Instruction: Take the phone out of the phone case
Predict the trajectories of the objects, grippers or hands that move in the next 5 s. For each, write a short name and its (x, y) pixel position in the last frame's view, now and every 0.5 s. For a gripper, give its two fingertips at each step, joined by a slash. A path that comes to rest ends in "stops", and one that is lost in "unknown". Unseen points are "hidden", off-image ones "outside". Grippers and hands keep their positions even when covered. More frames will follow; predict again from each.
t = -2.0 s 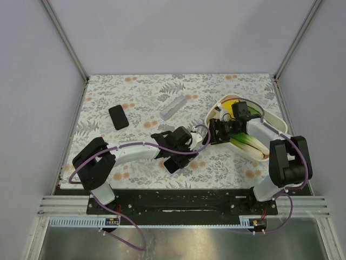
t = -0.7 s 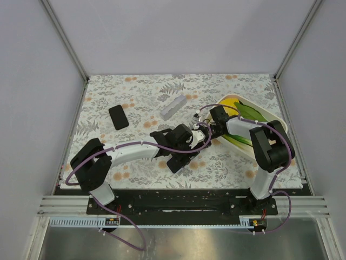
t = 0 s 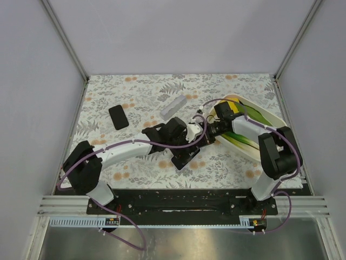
black phone in a pale lilac case: (185, 157) (191, 145) (189, 144) (189, 144) (187, 142) (185, 138) (182, 129) (183, 125) (184, 124) stops
left gripper: (185, 162)/(178, 153) (180, 148)/(180, 130) (182, 144)/(179, 127) (186, 142)/(185, 130) (187, 142)/(187, 136) (187, 137)/(186, 134) (184, 128)/(183, 126) (184, 124)/(184, 122) (185, 123)/(184, 121) (185, 123)/(184, 121) (184, 129)/(181, 117)
right gripper: (194, 148)/(192, 145) (198, 139)/(197, 136) (196, 137)/(196, 134) (196, 137)/(196, 134) (195, 136)/(195, 132) (192, 133)/(194, 126) (187, 123)/(191, 112) (182, 116)/(186, 108) (182, 115)/(185, 110) (183, 115)/(185, 112) (185, 117)/(186, 114)

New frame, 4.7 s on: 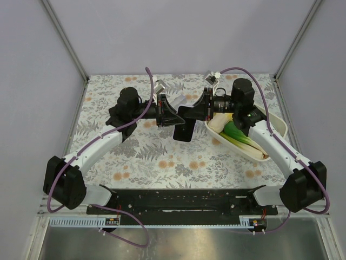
black phone in a pale lilac case: (185, 123) (187, 126) (189, 127) (190, 128) (191, 133) (193, 135) (194, 132) (194, 132) (197, 135) (197, 137) (195, 133)
left gripper: (185, 123)/(184, 121) (183, 134)/(180, 118) (180, 147)/(180, 134) (181, 147)/(180, 142) (183, 152)/(182, 148) (185, 155)/(184, 151) (186, 151)/(185, 148) (185, 149)/(185, 145) (185, 146)/(185, 140) (180, 138)/(177, 129) (184, 136)/(180, 119)
right gripper: (183, 115)/(184, 113) (186, 118)/(187, 116) (188, 119)/(188, 117) (188, 121)/(189, 118) (190, 126)/(190, 123) (191, 127)/(191, 125) (192, 125)/(192, 122) (192, 125)/(192, 123) (193, 127)/(193, 124) (188, 128)/(188, 125) (186, 124)/(186, 121)

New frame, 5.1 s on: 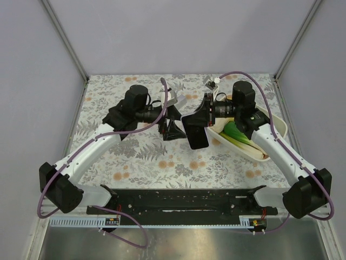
black phone in a pale lilac case: (195, 132) (195, 129) (194, 128) (193, 127) (189, 125) (184, 122) (183, 123) (183, 123) (182, 127) (184, 134) (186, 136)
left gripper: (187, 136)/(182, 116) (192, 129)/(189, 120) (192, 130)/(191, 126) (191, 129)/(190, 127) (186, 127)/(185, 125) (181, 125)/(180, 122) (181, 126)/(180, 123) (180, 126)/(180, 123) (180, 129)/(179, 127) (181, 135)/(180, 133) (183, 137)/(183, 135)
right gripper: (186, 122)/(187, 120) (185, 120)/(185, 117) (185, 119)/(186, 116) (188, 118)/(190, 111) (193, 127)/(196, 116) (198, 140)/(200, 129) (196, 144)/(198, 134) (194, 142)/(196, 136) (193, 148)/(194, 144) (194, 157)/(195, 154) (196, 159)/(197, 155)

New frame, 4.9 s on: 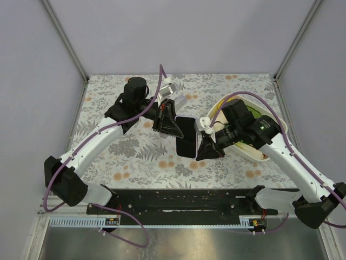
right gripper: (196, 160)/(197, 156) (195, 152)/(196, 145) (193, 150)/(195, 141) (191, 150)/(194, 143) (192, 153)/(194, 147) (192, 155)/(194, 151) (192, 161)/(194, 156) stops

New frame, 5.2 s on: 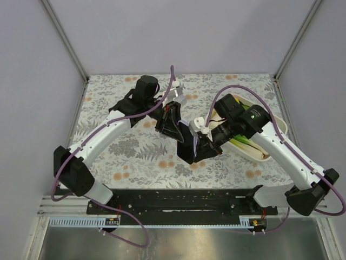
black phone in a pale lilac case: (186, 142) (186, 139) (185, 135) (182, 130) (180, 125) (177, 125) (176, 129) (175, 132) (178, 134) (180, 132) (182, 132)
left gripper: (183, 143)/(183, 140) (184, 140)/(183, 138) (185, 136)/(184, 133) (186, 130)/(186, 126) (187, 124)/(188, 120) (187, 125)/(187, 122) (185, 129)/(185, 126) (185, 133)/(185, 130) stops
right gripper: (194, 162)/(195, 159) (194, 158)/(195, 154) (190, 151)/(191, 148) (184, 144)/(186, 140) (179, 136)/(180, 132) (187, 133)/(192, 123) (186, 125)/(191, 112) (183, 123)/(187, 115) (183, 125)/(185, 120) (186, 124)/(187, 120) (187, 124)/(188, 117)

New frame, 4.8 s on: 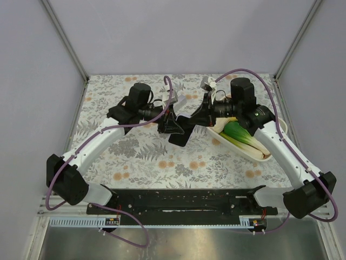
black phone in a pale lilac case: (182, 131) (182, 132) (182, 132) (183, 132) (187, 130) (189, 136) (189, 138) (189, 142) stops
left gripper: (184, 133)/(184, 131) (184, 135)/(184, 132) (185, 134)/(184, 132) (184, 137)/(183, 133) (175, 148)/(177, 129) (174, 155)/(177, 143) (177, 154)/(178, 146) (178, 157)/(178, 152) (178, 160)/(178, 156) stops
right gripper: (187, 122)/(189, 119) (186, 125)/(188, 116) (184, 126)/(189, 115) (185, 125)/(187, 120) (188, 123)/(189, 120) (189, 129)/(190, 126) (189, 131)/(190, 128) (189, 135)/(190, 131) (190, 138)/(190, 134) stops

